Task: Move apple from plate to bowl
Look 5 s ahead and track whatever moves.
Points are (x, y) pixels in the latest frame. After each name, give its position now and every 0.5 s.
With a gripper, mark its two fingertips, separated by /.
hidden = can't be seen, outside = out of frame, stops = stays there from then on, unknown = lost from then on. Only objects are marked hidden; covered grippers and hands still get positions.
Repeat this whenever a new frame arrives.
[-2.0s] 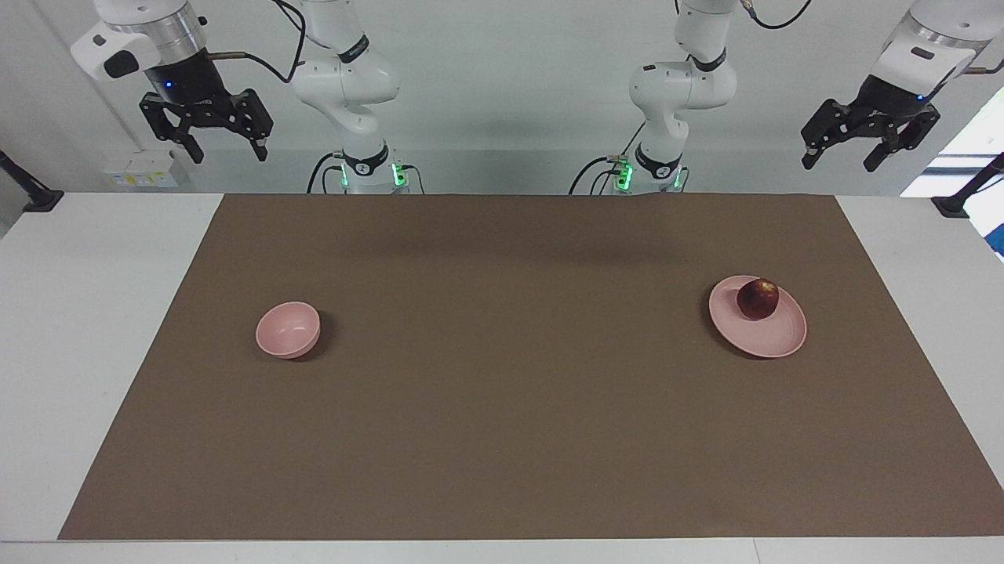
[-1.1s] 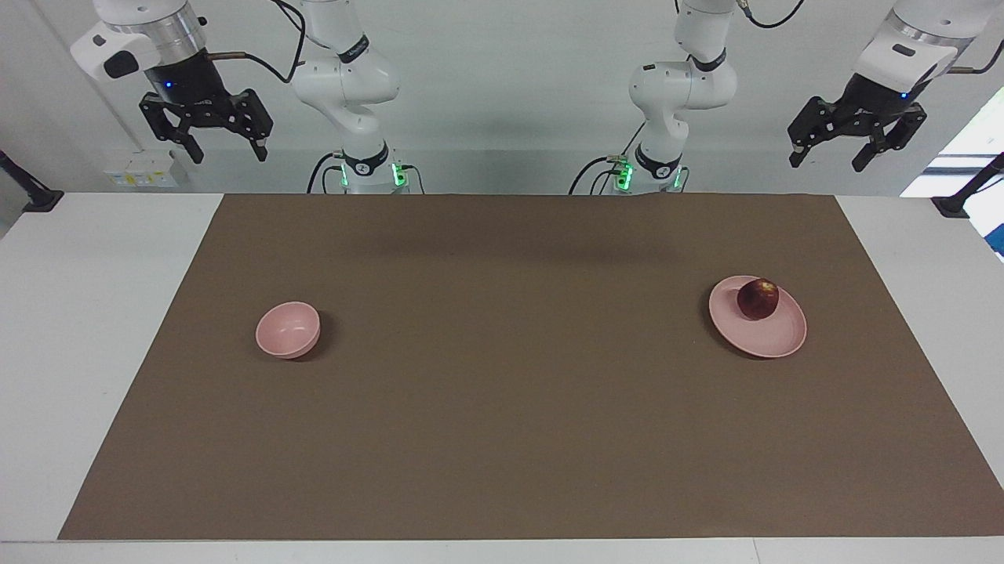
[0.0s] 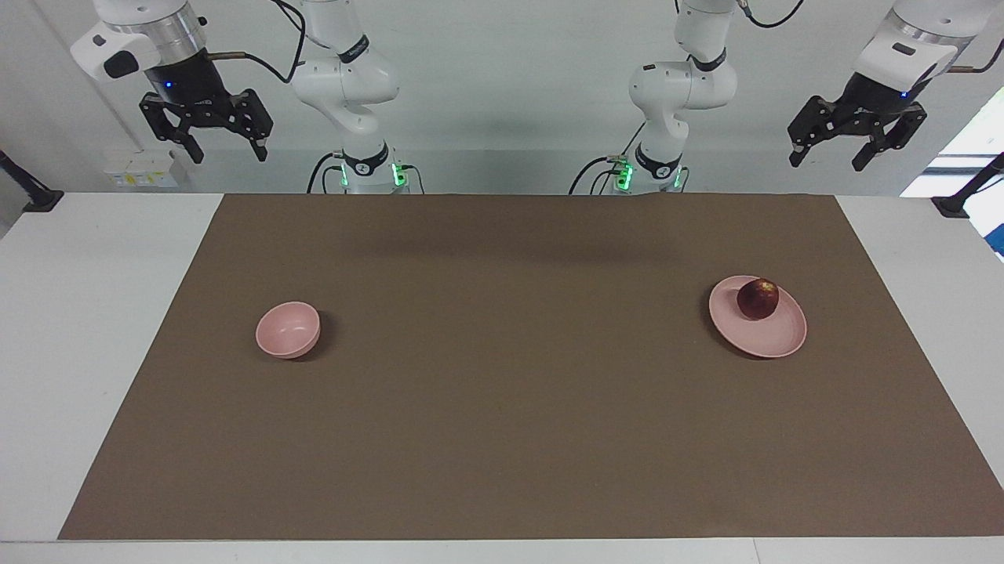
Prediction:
dark red apple: (758, 298) (758, 298) (758, 298) (758, 298) (758, 298) (758, 298) (758, 298) (759, 299) (751, 292) (704, 277) (631, 261)
robot's left gripper: (797, 162)/(856, 166) (793, 173)/(849, 175) (777, 216)/(828, 218) (766, 246)/(813, 246) (753, 267)/(797, 267) (741, 285)/(782, 283) (743, 295)/(781, 293) (746, 298)/(775, 296) (744, 294)/(773, 293) (695, 271)/(721, 274) (626, 255)/(649, 263)
robot's right gripper: (202, 159)/(261, 157) (202, 159)/(261, 157) (202, 159)/(261, 157) (202, 159)/(261, 157) (202, 160)/(261, 158) (203, 160)/(262, 158) (202, 159)/(262, 158) (203, 160)/(262, 158) (203, 160)/(262, 158) (216, 167)/(272, 164) (273, 186)/(320, 182)

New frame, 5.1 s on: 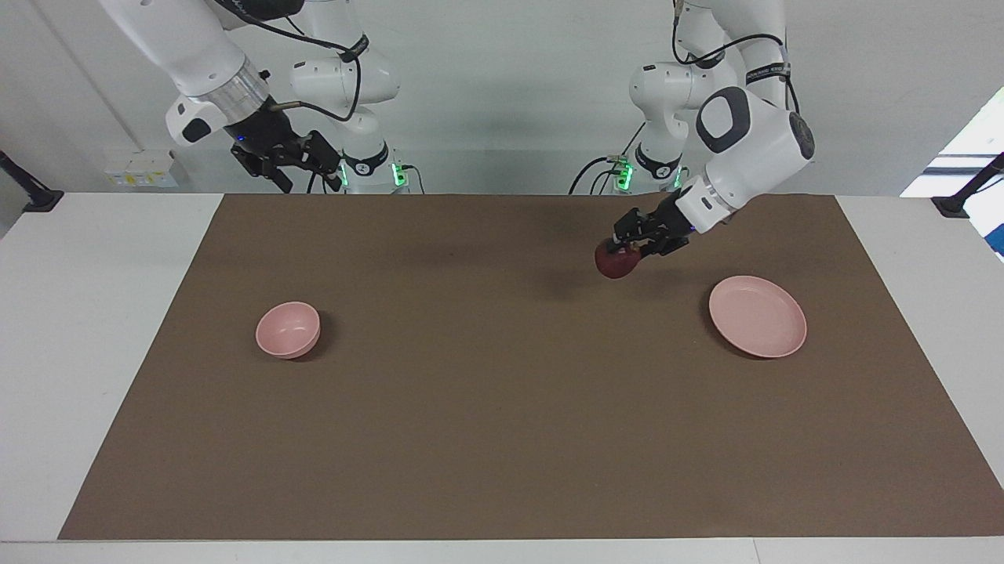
dark red apple: (617, 258) (557, 252) (516, 243) (496, 235) (491, 232) (491, 232) (491, 232) (491, 232) (491, 232) (486, 232) (457, 236)
robot's left gripper: (611, 251)/(634, 260) (551, 243)/(569, 254) (512, 231)/(529, 245) (490, 220)/(507, 236) (485, 217)/(502, 234) (484, 217)/(501, 234) (483, 217)/(501, 234) (483, 217)/(500, 234) (483, 218)/(501, 234) (484, 215)/(502, 233) (505, 224)/(527, 246)
robot's right gripper: (288, 188)/(334, 186) (354, 201)/(387, 208) (394, 218)/(414, 236) (441, 225)/(458, 250) (451, 220)/(467, 247) (468, 217)/(487, 241) (471, 217)/(491, 241) (474, 222)/(493, 247) (479, 225)/(495, 246) (475, 224)/(491, 245) (447, 231)/(463, 249)

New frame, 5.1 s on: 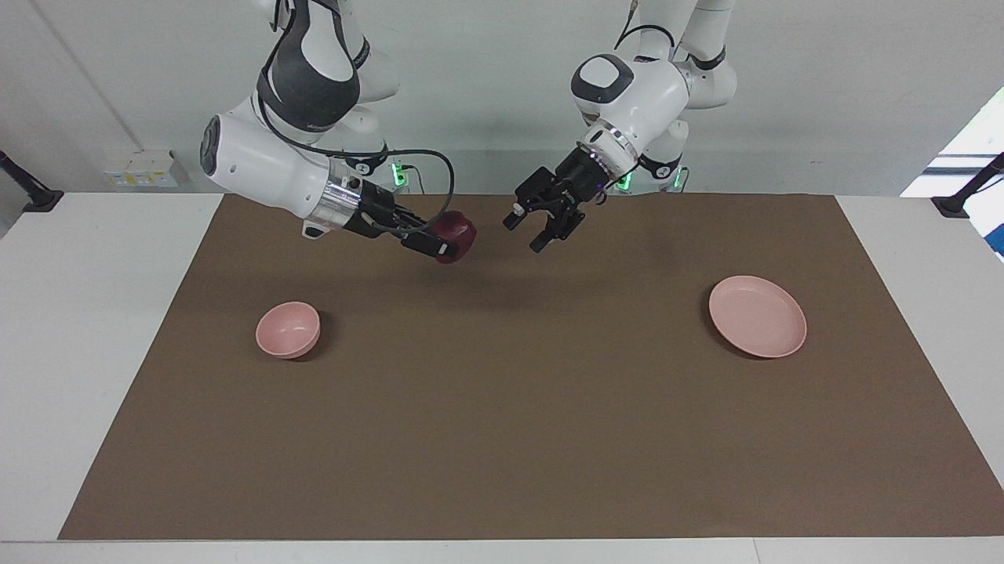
dark red apple: (450, 237) (388, 260) (340, 289) (300, 313) (284, 325) (284, 328) stops
robot's left gripper: (509, 229)/(532, 250) (544, 251)/(576, 269) (639, 264)/(681, 273) (721, 258)/(768, 262) (773, 190)/(828, 193) (784, 170)/(841, 173) stops
robot's right gripper: (438, 234)/(455, 251) (373, 261)/(401, 270) (304, 306)/(341, 308) (268, 325)/(305, 322) (269, 326)/(306, 322) (267, 329)/(304, 326) (268, 331)/(305, 328) (270, 334)/(306, 331) stops

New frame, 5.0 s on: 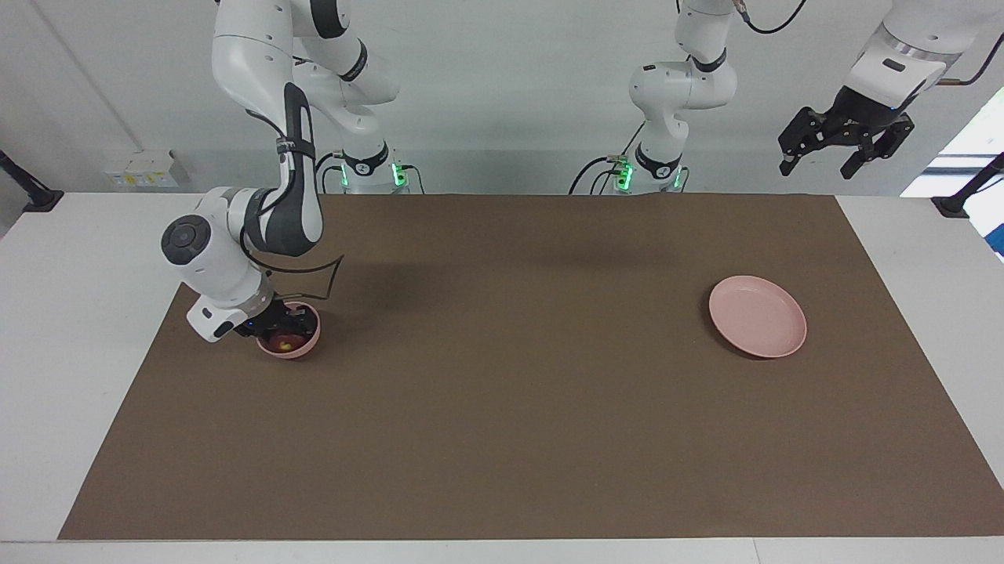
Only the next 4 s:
robot's right gripper: (272, 339)/(308, 336) (272, 339)/(308, 336) (272, 339)/(309, 336) (267, 338)/(311, 335) (257, 338)/(303, 334) (259, 305)/(308, 305) (238, 240)/(291, 241) (216, 181)/(272, 182) (206, 161)/(265, 159)

